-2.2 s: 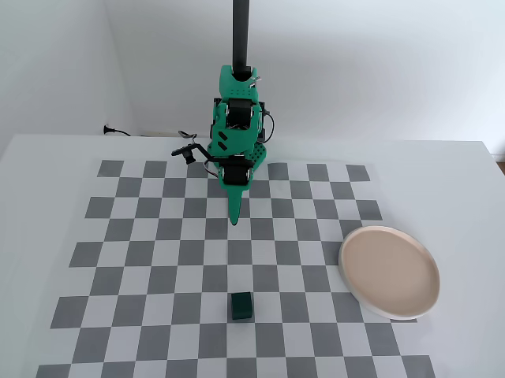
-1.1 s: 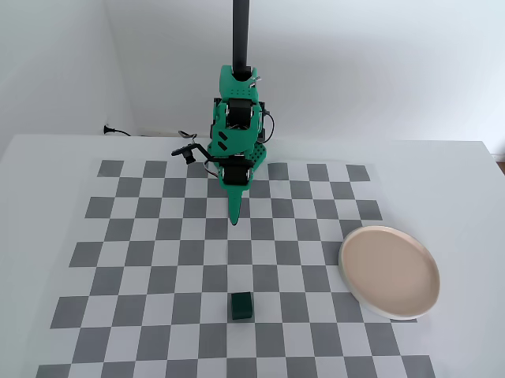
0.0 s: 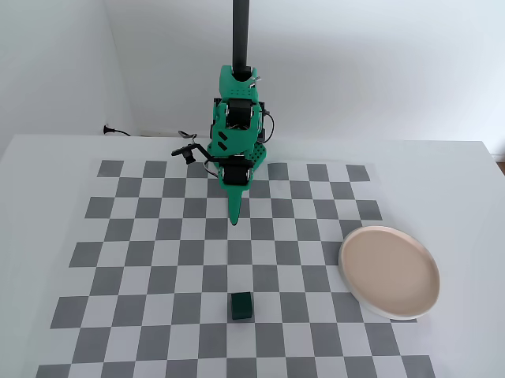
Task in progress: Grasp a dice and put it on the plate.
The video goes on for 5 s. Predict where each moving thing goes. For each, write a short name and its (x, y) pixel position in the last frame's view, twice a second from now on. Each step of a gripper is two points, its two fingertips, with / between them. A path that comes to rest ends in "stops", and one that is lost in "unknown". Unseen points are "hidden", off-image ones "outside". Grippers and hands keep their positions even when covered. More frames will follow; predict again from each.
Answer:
gripper: (232, 226)/(232, 226) (232, 226)/(232, 226) (232, 226)/(232, 226) (230, 227)/(230, 227) (223, 227)/(223, 227) (225, 230)/(225, 230) (229, 232)/(260, 233) (233, 232)/(273, 233) (236, 244)/(277, 245) (228, 286)/(270, 290) (231, 301)/(274, 305)

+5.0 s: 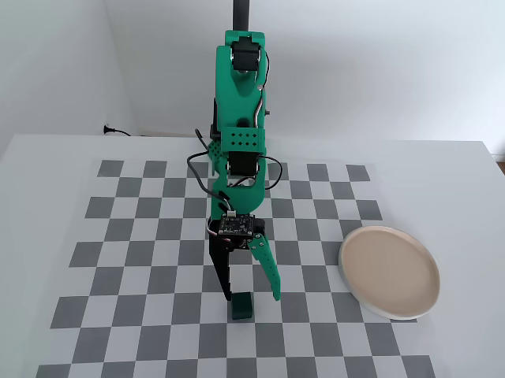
dark green cube: (241, 306) (241, 306) (241, 306) (241, 306) (241, 306) (241, 306) (241, 306) (240, 306) (240, 305) (244, 305) (290, 285)
gripper: (231, 301)/(274, 305) (231, 309)/(271, 314) (243, 313)/(283, 313) (244, 320)/(284, 319) (254, 320)/(294, 317) (228, 323)/(269, 325) (225, 323)/(265, 325) (225, 326)/(263, 329) (225, 328)/(240, 330) (235, 327)/(250, 328) (269, 322)/(286, 320)

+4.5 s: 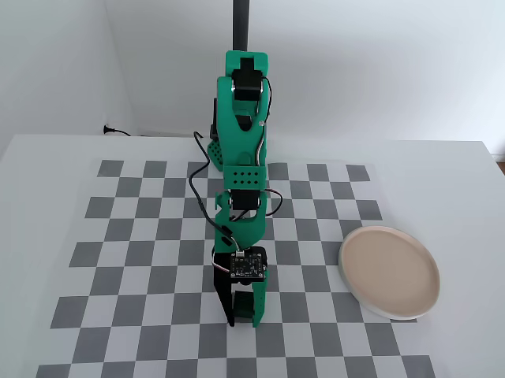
dark green cube: (244, 305) (290, 285) (338, 259) (381, 223) (390, 232) (391, 250) (395, 263) (400, 267) stops
gripper: (235, 327)/(250, 328) (269, 322)/(286, 320) (342, 284)/(359, 277) (390, 245)/(405, 236) (401, 264)/(413, 254) (401, 275)/(412, 266) (390, 275)/(419, 254) (377, 291)/(413, 272) (298, 313)/(322, 310) (267, 291)/(267, 291) (249, 273)/(249, 273)

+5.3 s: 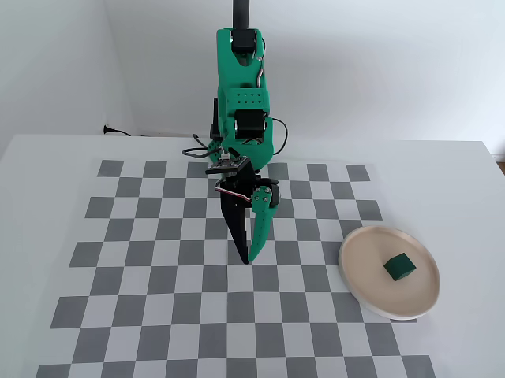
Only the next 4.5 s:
gripper: (248, 264)/(248, 264) (236, 263)/(236, 263) (236, 259)/(236, 259) (232, 247)/(232, 247) (230, 238)/(230, 238) (231, 231)/(231, 231) (231, 228)/(231, 228) stops

